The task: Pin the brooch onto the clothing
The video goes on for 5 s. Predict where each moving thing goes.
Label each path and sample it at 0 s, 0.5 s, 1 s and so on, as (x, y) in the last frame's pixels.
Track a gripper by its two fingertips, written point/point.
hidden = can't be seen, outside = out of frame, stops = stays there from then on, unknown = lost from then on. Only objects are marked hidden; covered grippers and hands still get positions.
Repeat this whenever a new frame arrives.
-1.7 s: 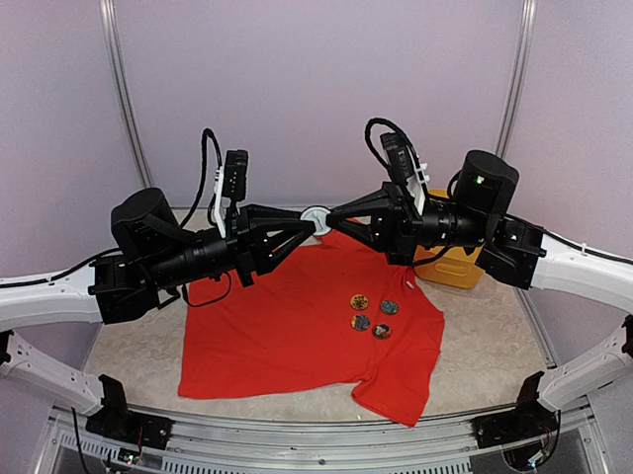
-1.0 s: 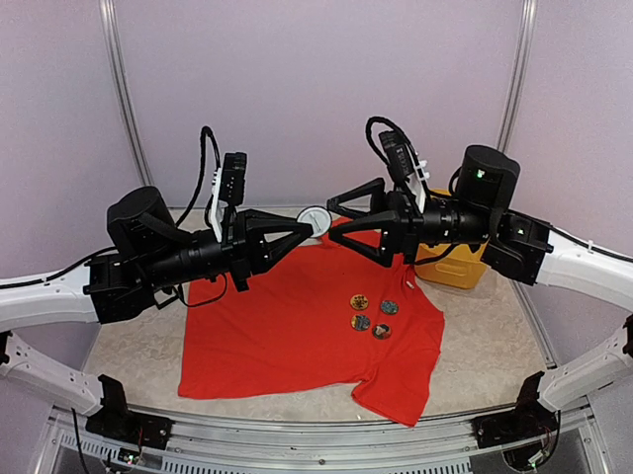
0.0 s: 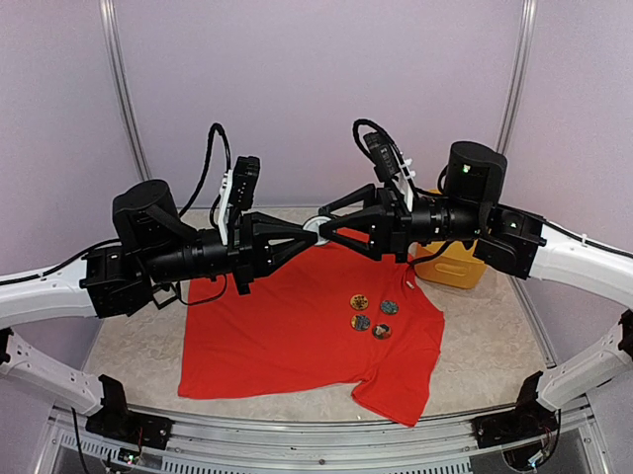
robot's left gripper: (316, 235)/(316, 236) (315, 235)/(315, 236) (316, 233)/(316, 234) (316, 239)/(317, 240) (317, 239)/(317, 239) (299, 222)/(303, 236) (311, 227)/(311, 228) (313, 231)/(314, 232) (315, 235)/(315, 235) (316, 227)/(316, 227) (312, 237)/(312, 238)
robot's right gripper: (321, 229)/(321, 214) (319, 225)/(321, 212) (318, 225)/(325, 201) (342, 224)/(342, 210) (331, 231)/(331, 230) (329, 228)/(329, 228) (330, 226)/(330, 226) (328, 235)/(327, 218) (325, 234)/(325, 223) (324, 227)/(325, 212) (339, 240)/(336, 222)

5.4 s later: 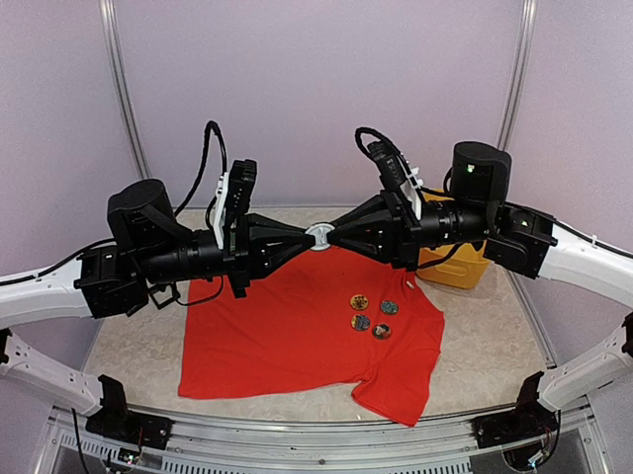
round blue brooch with white back: (320, 236) (348, 231) (363, 298) (369, 296) (369, 297) (367, 300) (367, 315) (344, 333) (342, 342) stops
robot's left gripper: (314, 239)/(314, 239) (279, 201)/(298, 212) (216, 328)/(235, 324) (246, 301)/(270, 309) (322, 334)/(332, 359) (331, 346)/(334, 355) (330, 355)/(330, 355) (335, 347)/(335, 347) stops
robot's right gripper: (329, 235)/(328, 230) (346, 220)/(346, 220) (367, 300)/(367, 300) (374, 296)/(374, 296) (374, 296)/(374, 296) (372, 297)/(372, 297) (371, 313)/(371, 313) (350, 335)/(350, 335) (346, 345)/(346, 345) stops

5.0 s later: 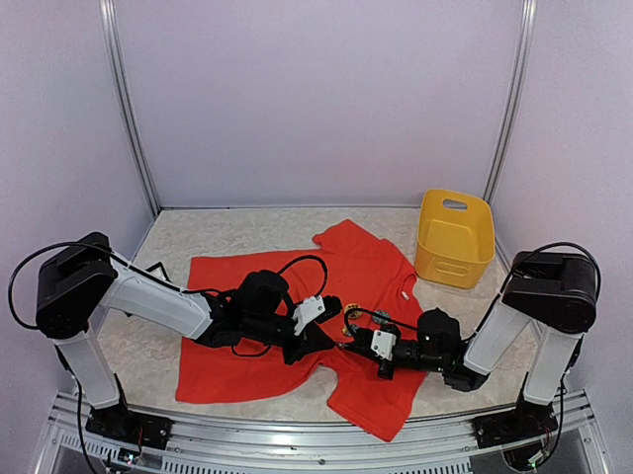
robot's left gripper: (333, 345)/(333, 345) (331, 344)/(334, 353) (323, 333)/(326, 346) (330, 342)/(331, 350) (333, 348)/(333, 348) (332, 348)/(332, 348) stops
robot's right gripper: (346, 348)/(346, 348) (345, 345)/(345, 345) (345, 349)/(345, 349) (344, 352)/(344, 352) (344, 350)/(344, 350) (348, 359)/(350, 347) (350, 360)/(350, 359) (353, 356)/(353, 356) (352, 357)/(354, 351) (335, 357)/(338, 339) (334, 350)/(335, 340)

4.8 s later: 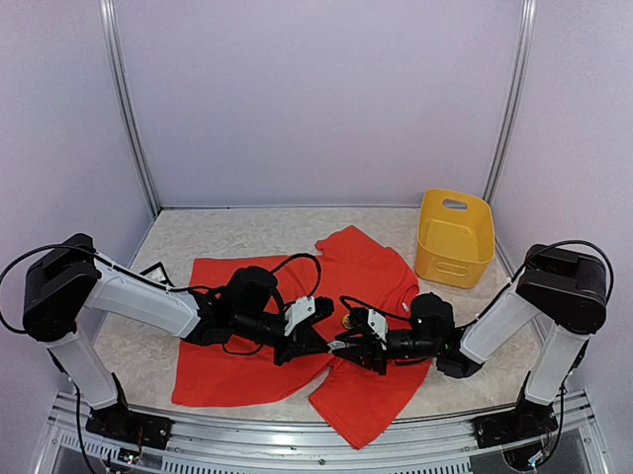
round blue brooch with white back: (336, 346) (336, 342) (336, 340) (335, 352) (334, 359) (333, 347) (332, 338) (340, 346) (347, 354) stops
red T-shirt: (307, 328) (307, 328) (307, 328) (307, 328) (307, 328) (307, 316) (307, 306) (311, 311) (315, 315) stops
robot's left gripper: (328, 349)/(328, 349) (328, 346)/(328, 346) (329, 343)/(329, 344) (329, 361)/(330, 376) (298, 316)/(306, 333) (231, 304)/(244, 306) (219, 286)/(234, 286) (159, 286)/(180, 276) (120, 286)/(140, 270) (128, 286)/(145, 273) (113, 293)/(132, 277)
robot's right gripper: (333, 353)/(335, 340) (332, 345)/(334, 336) (336, 343)/(339, 335) (354, 329)/(361, 316) (387, 310)/(389, 309) (394, 291)/(394, 291) (367, 304)/(367, 304) (399, 376)/(399, 376) (385, 344)/(388, 341) stops

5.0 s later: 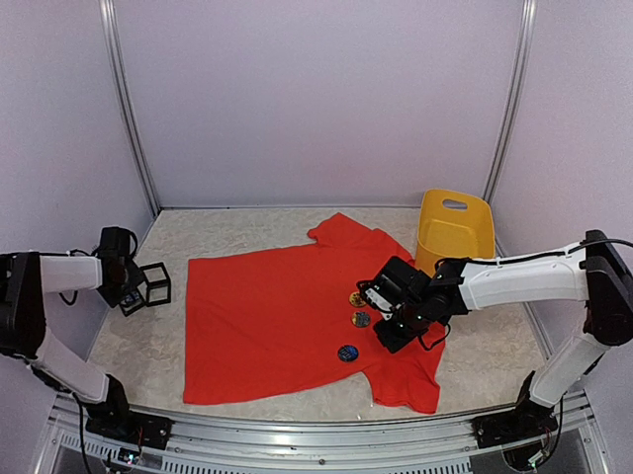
round blue brooch with white back: (132, 298) (132, 298) hidden hidden hidden hidden hidden (300, 246) hidden hidden (358, 202)
robot's left gripper: (113, 294)/(133, 277) (120, 297)/(140, 283) (126, 301)/(145, 289) (129, 298)/(143, 290) (131, 296)/(142, 289) (131, 289)/(142, 282) (145, 268)/(158, 262) (247, 223)/(265, 230) (309, 244)/(323, 261) (311, 245)/(324, 262) (307, 234)/(332, 265)
robot's right gripper: (382, 340)/(386, 337) (383, 342)/(386, 340) (383, 342)/(387, 339) (383, 342)/(387, 339) (382, 343)/(386, 340) (382, 345)/(386, 342) (377, 328)/(381, 325) (357, 240)/(364, 238) (325, 239)/(331, 235) (316, 252)/(317, 252) (330, 243)/(330, 243)

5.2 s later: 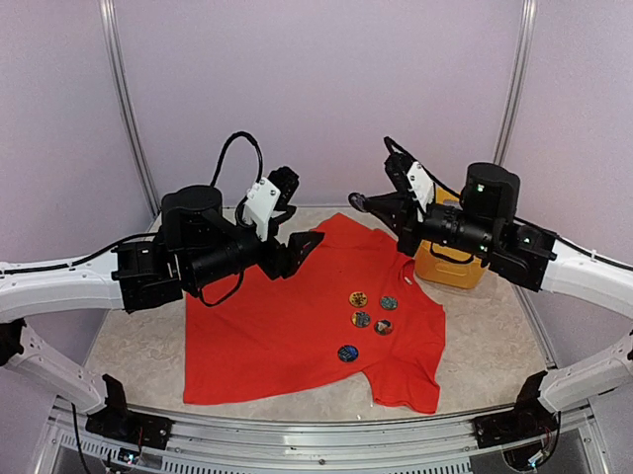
round blue brooch with white back: (358, 202) (359, 209) (349, 220) (349, 221) (348, 226) (333, 214) (326, 192) (330, 196) (331, 196) (326, 193) (323, 192)
robot's left gripper: (297, 211)/(324, 236) (317, 186)/(334, 198) (337, 207)/(344, 210) (344, 218)/(347, 220) (346, 219)/(347, 219) (322, 205)/(323, 206) (317, 188)/(317, 188) (321, 192)/(321, 192) (325, 197)/(325, 198) (317, 190)/(317, 191) (315, 188)/(316, 189)
robot's right gripper: (364, 205)/(364, 205) (364, 212)/(364, 212) (354, 226)/(354, 226) (354, 226)/(354, 226) (358, 233)/(362, 215) (373, 210)/(390, 135) (335, 205)/(331, 183) (335, 202)/(331, 184) (331, 199)/(329, 191) (364, 243)/(350, 203) (343, 195)/(341, 184)

